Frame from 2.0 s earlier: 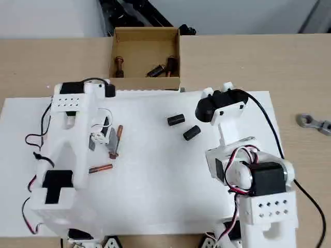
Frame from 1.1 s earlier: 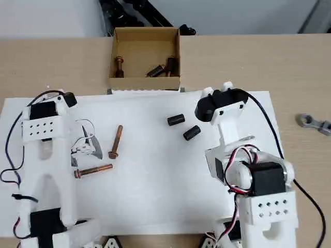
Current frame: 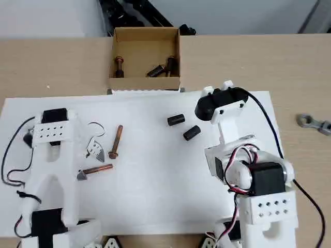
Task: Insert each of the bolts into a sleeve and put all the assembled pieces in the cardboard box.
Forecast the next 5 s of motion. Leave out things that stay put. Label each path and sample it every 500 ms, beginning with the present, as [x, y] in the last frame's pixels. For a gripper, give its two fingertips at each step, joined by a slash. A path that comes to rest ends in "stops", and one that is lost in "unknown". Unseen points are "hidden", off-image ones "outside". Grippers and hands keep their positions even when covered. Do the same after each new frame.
copper bolt: [93, 171] [93, 171] [94, 169] [94, 171] [85, 160] [74, 146] [71, 142] [76, 143] [78, 143] [81, 143] [84, 144]
copper bolt: [116, 143] [116, 143] [116, 143] [113, 144] [112, 144] [111, 144] [111, 144] [115, 143] [115, 143] [113, 143] [110, 143]
left gripper: [87, 179]/[104, 162] [89, 181]/[105, 164] [94, 176]/[105, 166] [93, 176]/[100, 172] [84, 166]/[90, 164] [72, 152]/[79, 152] [67, 150]/[75, 151] [71, 151]/[86, 151] [74, 144]/[93, 146] [76, 144]/[91, 145] [79, 145]/[87, 146]
right gripper: [221, 154]/[230, 152] [221, 154]/[230, 152] [221, 154]/[230, 152] [221, 154]/[230, 152] [221, 154]/[230, 152] [221, 154]/[230, 152] [221, 154]/[230, 152] [221, 154]/[230, 152] [220, 150]/[229, 147] [206, 132]/[216, 128] [190, 112]/[201, 106]

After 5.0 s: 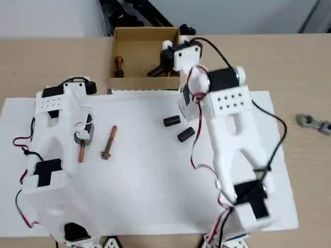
copper bolt: [84, 144] [84, 144] [84, 144] [82, 145] [80, 147] [80, 147] [80, 147] [80, 147] [79, 147] [68, 128] [48, 101]
black sleeve: [172, 121] [172, 121] [172, 121] [172, 121] [171, 121] [171, 121] [171, 121] [171, 120] hidden hidden [204, 74]
left gripper: [79, 145]/[87, 146] [79, 145]/[87, 146] [79, 145]/[87, 146] [78, 146]/[85, 147] [76, 147]/[84, 148] [76, 148]/[83, 149] [76, 148]/[83, 149] [76, 148]/[83, 149] [75, 147]/[83, 148] [64, 127]/[72, 127] [43, 102]/[54, 102]
right gripper: [190, 112]/[201, 106] [186, 117]/[196, 107] [182, 122]/[192, 107] [180, 124]/[187, 108] [179, 125]/[182, 109] [174, 123]/[177, 107] [173, 128]/[174, 111] [172, 127]/[172, 114] [171, 122]/[174, 111] [178, 103]/[185, 96] [192, 89]/[204, 83]

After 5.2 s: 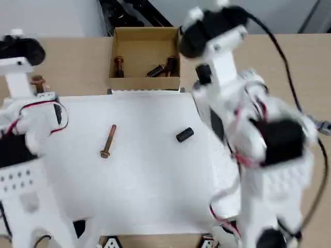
copper bolt: [40, 91] [9, 86] [47, 71] [65, 87] [83, 103] [101, 117] [117, 122] [127, 123] [131, 122] [135, 124] [138, 126]
black sleeve: [204, 74] hidden [192, 115] [174, 123] [157, 131] [143, 138] stops
left gripper: [35, 92]/[47, 92] [2, 83]/[15, 76] [41, 71]/[54, 65] [57, 86]/[70, 81] [73, 101]/[87, 96] [90, 114]/[104, 110] [107, 120]/[121, 115] [118, 120]/[132, 116] [124, 118]/[136, 115] [128, 120]/[140, 117] [132, 121]/[144, 120]
right gripper: [198, 83]/[212, 78] [212, 141]/[225, 135] [185, 119]/[199, 115] [167, 127]/[181, 121] [150, 134]/[163, 127] [136, 141]/[149, 132] [136, 143]/[149, 133] stops

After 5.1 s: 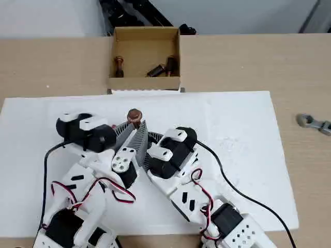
copper bolt: [139, 126] [142, 135] [154, 132] [169, 100] [170, 61] [167, 64] [164, 68] stops
black sleeve: [145, 139] [144, 140] [154, 131] [169, 100] [170, 60] hidden hidden hidden [164, 71] stops
copper bolt with black sleeve: [157, 71] [157, 71] [157, 71] [157, 71] [157, 71] [153, 69] [149, 68] [152, 69] stops
left gripper: [132, 121]/[145, 120] [127, 124]/[153, 127] [103, 125]/[126, 129] [80, 130]/[90, 129] [83, 139]/[93, 139] [77, 140]/[87, 140] [72, 141]/[81, 141] [76, 146]/[91, 146] [76, 145]/[92, 145] [81, 141]/[97, 141] [94, 142]/[110, 144]
right gripper: [139, 143]/[151, 133] [138, 143]/[150, 134] [147, 133]/[160, 124] [161, 99]/[175, 94] [163, 60]/[175, 57] [160, 65]/[173, 62] [156, 69]/[171, 67] [160, 73]/[175, 69] [179, 89]/[194, 85] [199, 116]/[215, 112] [206, 149]/[221, 144]

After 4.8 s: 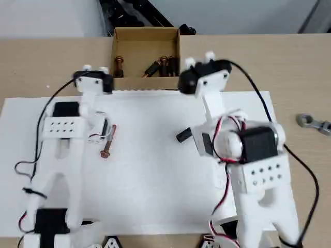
copper bolt: [109, 142] [109, 142] [109, 142] [110, 141] [111, 139] [102, 130] [93, 120] [91, 119] [98, 136] [100, 141] [101, 142]
left gripper: [92, 138]/[108, 138] [97, 145]/[112, 149] [98, 145]/[114, 149] [101, 150]/[115, 153] [104, 147]/[111, 150] [95, 137]/[102, 141] [86, 127]/[93, 132] [85, 126]/[92, 130] [88, 137]/[92, 146] [93, 141]/[96, 149] [90, 143]/[95, 150]
right gripper: [203, 139]/[218, 135] [209, 158]/[223, 152] [209, 158]/[223, 152] [209, 158]/[223, 152] [209, 158]/[223, 152] [209, 157]/[223, 152] [208, 157]/[223, 152] [205, 147]/[220, 143] [203, 141]/[218, 137] stops

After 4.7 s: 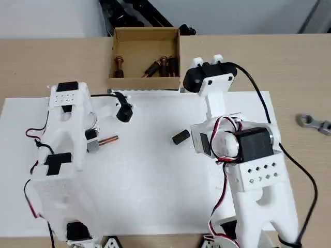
copper bolt: [101, 143] [100, 142] [100, 141] [100, 141] [100, 141] [100, 140] [101, 138] [102, 139] [96, 143] [91, 135] [92, 136]
left gripper: [94, 142]/[98, 151] [87, 144]/[94, 149] [79, 146]/[90, 147] [84, 149]/[97, 140] [91, 149]/[105, 135] [87, 147]/[99, 131] [90, 145]/[101, 131] [93, 144]/[101, 135] [90, 141]/[97, 137] [86, 130]/[95, 129] [89, 130]/[97, 131]

